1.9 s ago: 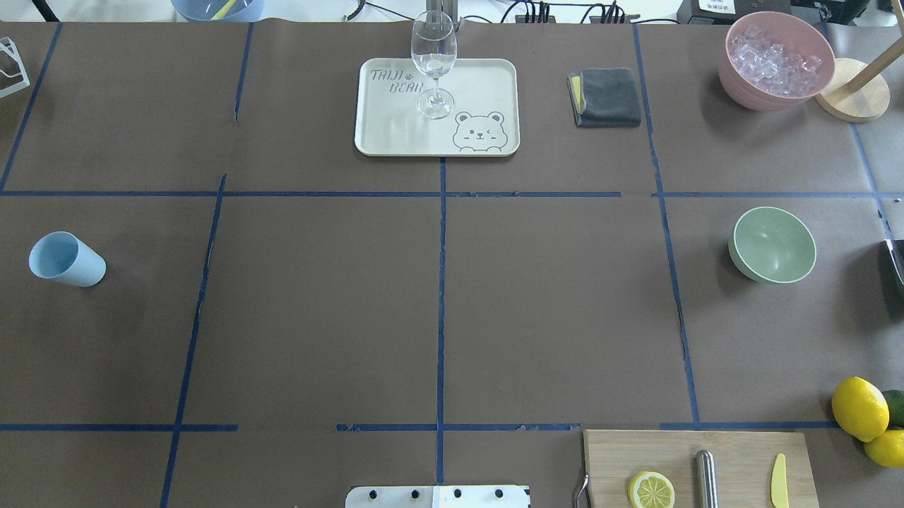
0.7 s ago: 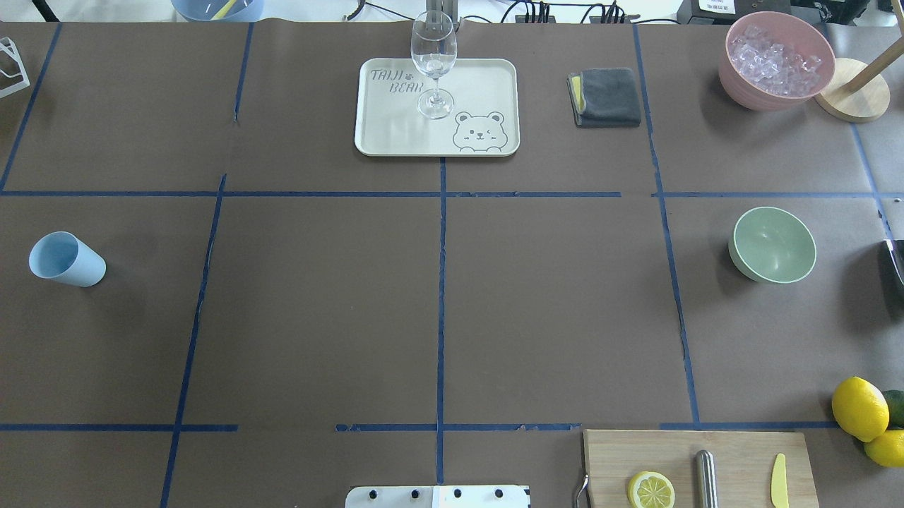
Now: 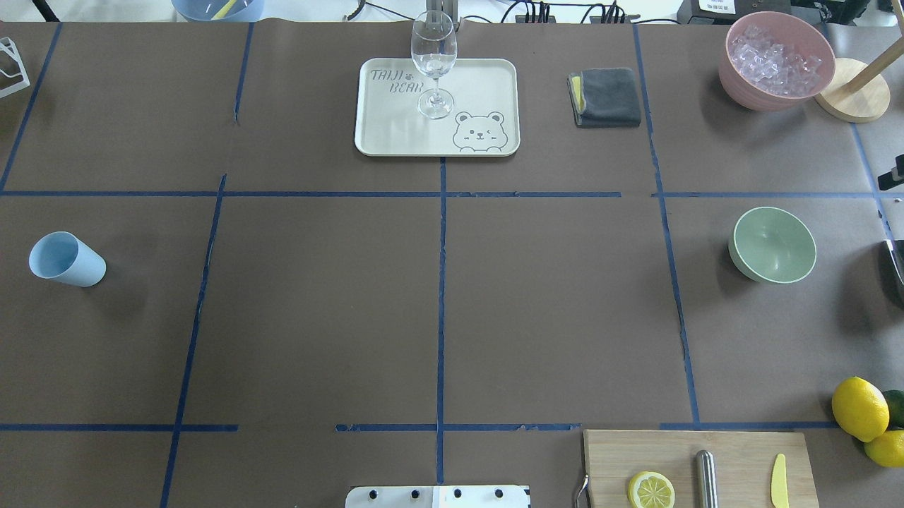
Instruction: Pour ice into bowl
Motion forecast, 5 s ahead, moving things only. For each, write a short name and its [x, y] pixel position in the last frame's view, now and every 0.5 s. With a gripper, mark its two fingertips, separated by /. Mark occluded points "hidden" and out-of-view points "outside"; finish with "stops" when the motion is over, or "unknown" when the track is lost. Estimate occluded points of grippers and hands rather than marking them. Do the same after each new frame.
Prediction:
green bowl: [773, 246] [773, 246] [773, 246] [764, 240] [728, 216] [624, 187] [472, 225] [389, 252] [347, 256] [320, 260] [317, 262]
robot's left gripper: outside outside outside outside outside outside/[35, 226] [5, 246]/[63, 253] [14, 269]/[73, 275] [14, 286]/[72, 290] [54, 282]/[108, 285] [48, 277]/[103, 281]
robot's right gripper: [881, 186]/outside [803, 219]/[852, 224] [784, 244]/[831, 248] [786, 251]/[807, 252] [771, 244]/[773, 244] [656, 200]/[658, 201] [493, 247]/[495, 248] [405, 272]/[407, 273] [375, 276]/[378, 277] [363, 276]/[365, 276] [360, 279]/[363, 280]

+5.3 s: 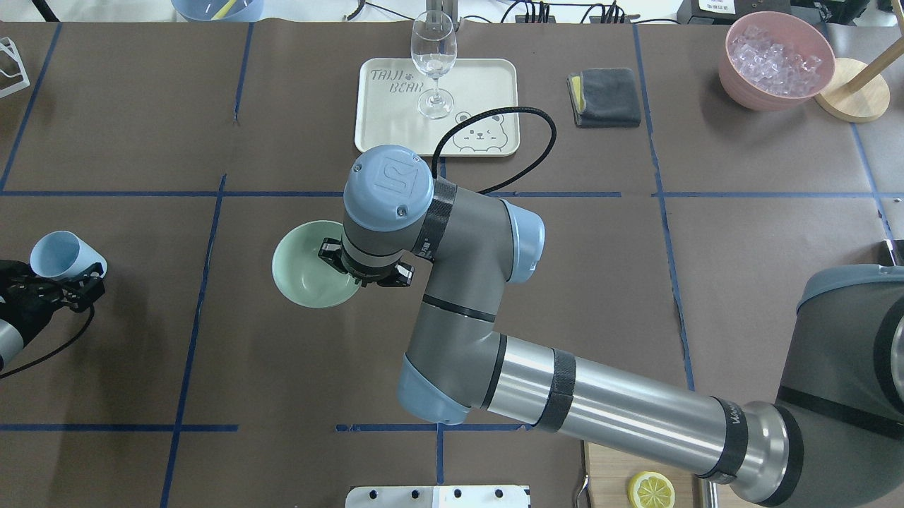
light blue cup: [68, 260] [58, 234] [48, 209] [40, 188] [40, 182] [57, 174] [74, 165] [117, 188] [165, 219] [184, 223] [203, 226]
robot's left gripper: [44, 264]/[99, 268] [51, 248]/[105, 251] [51, 222]/[93, 227] [31, 185]/[76, 195] [31, 180]/[76, 191] [51, 170]/[95, 181] [56, 153]/[101, 162] [109, 185]/[153, 193] [164, 222]/[207, 230] [210, 229]/[256, 238] [189, 213]/[235, 228]
robot's right gripper: [360, 280]/[362, 281] [357, 290]/[360, 291] [351, 294]/[353, 295] [344, 287]/[347, 288] [341, 282]/[354, 286] [318, 252]/[372, 270] [387, 232]/[439, 253] [477, 231]/[528, 252] [494, 235]/[545, 256] stops

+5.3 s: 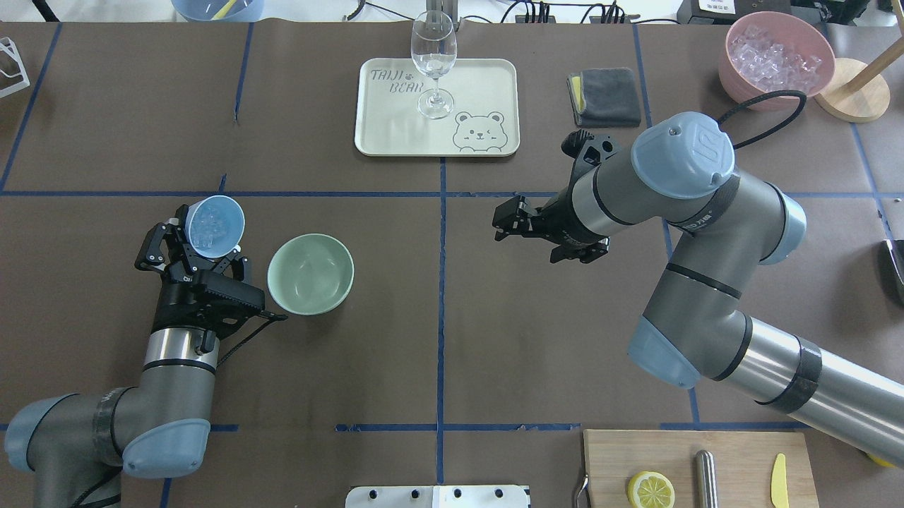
light blue cup: [213, 227] [215, 225] [217, 223] [214, 218] [211, 215] [209, 213] [206, 211] [202, 209] stops
clear ice cubes: [212, 230] hidden hidden hidden [288, 264] [311, 277] [317, 280] [315, 279] [315, 279] [320, 283] [321, 284]
robot's left gripper: [186, 209]/[228, 228] [196, 202]/[225, 226] [205, 199]/[223, 224] [205, 195]/[215, 219] [204, 193]/[209, 216] [203, 192]/[206, 214] [203, 191]/[206, 214] [198, 189]/[198, 209] stops

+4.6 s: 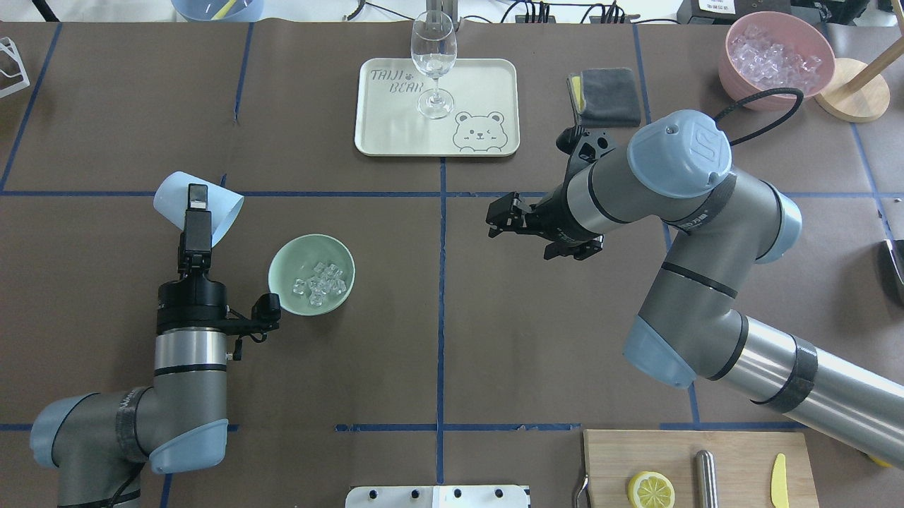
light blue cup: [199, 207] [200, 205] [213, 209] [229, 213] [235, 216] [217, 211] [190, 219] [151, 205] [119, 197] [89, 199] [65, 204]
robot's left gripper: [197, 187]/[193, 206] [196, 183]/[195, 204] [208, 183]/[210, 211] [220, 181]/[228, 217] [217, 184]/[238, 224] [198, 185]/[231, 223] [169, 215]/[212, 241] [137, 201]/[184, 221] [97, 191]/[146, 208] [62, 197]/[109, 212] [57, 206]/[101, 220]
robot's right gripper: [492, 233]/[543, 253] [492, 233]/[543, 253] [491, 232]/[541, 253] [487, 232]/[538, 253] [484, 235]/[535, 256] [475, 238]/[526, 258] [464, 248]/[516, 267] [421, 258]/[473, 277] [360, 258]/[412, 277] [321, 266]/[371, 282] [333, 278]/[361, 285]

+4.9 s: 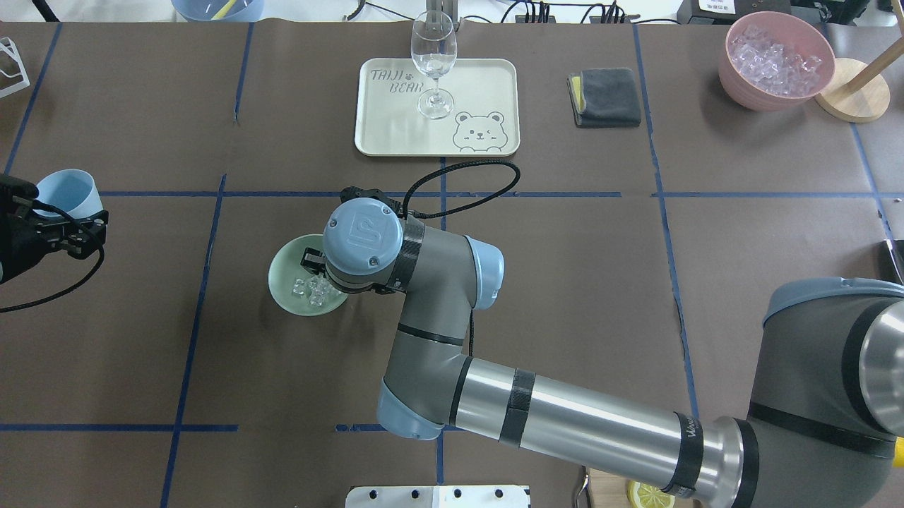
green bowl: [311, 275] [303, 269] [296, 238] [302, 202] [345, 195] [395, 193] [474, 208] [511, 218] [522, 222] [545, 231] [601, 239]
light blue cup: [68, 200] [58, 212] [45, 211] [57, 232] [66, 243] [73, 250] [73, 250] [76, 260] stops
clear ice cubes: [321, 284] [303, 273] [307, 249] [313, 215] [354, 208] [401, 208] [476, 223] [511, 232] [521, 235] [544, 243] [596, 251]
robot's left gripper: [59, 202]/[104, 216] [50, 213]/[93, 226] [36, 214]/[78, 219] [49, 233]/[90, 235] [58, 251]/[99, 253] [65, 252]/[103, 253] [62, 251]/[103, 252] [48, 254]/[103, 256] [47, 251]/[103, 253] [43, 241]/[101, 247] [29, 217]/[91, 228]
robot's right gripper: [326, 274]/[368, 287] [343, 278]/[346, 279] [338, 249]/[341, 249] [348, 217]/[351, 218] [398, 209]/[401, 210] [438, 210]/[441, 211] [518, 224]/[520, 225] [549, 232]/[552, 233] [558, 235]/[561, 235] [581, 243]/[584, 244] [624, 261]/[627, 261]

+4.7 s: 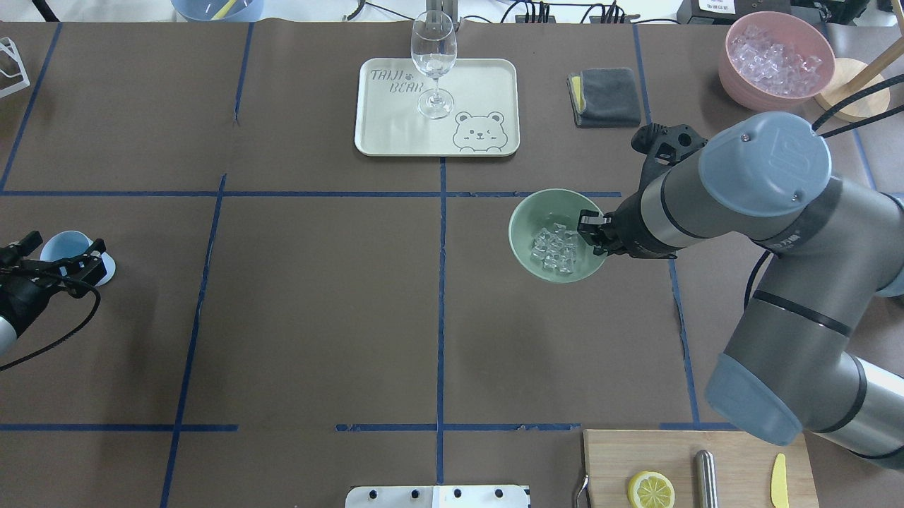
green bowl: [558, 236] [633, 241] [707, 246] [770, 257] [804, 271] stops
clear ice cubes: [557, 248] [626, 252] [696, 256] [755, 267] [788, 280] stops
robot's left gripper: [41, 235]/[100, 243] [12, 199]/[77, 213] outside/[35, 186] outside/[7, 155] outside outside outside outside outside outside outside
robot's right gripper: [597, 249]/[600, 250] [643, 265]/[646, 265] [730, 255]/[733, 255] [811, 256]/[813, 256] [834, 274]/[838, 274] [839, 264]/[882, 265] outside outside outside outside outside

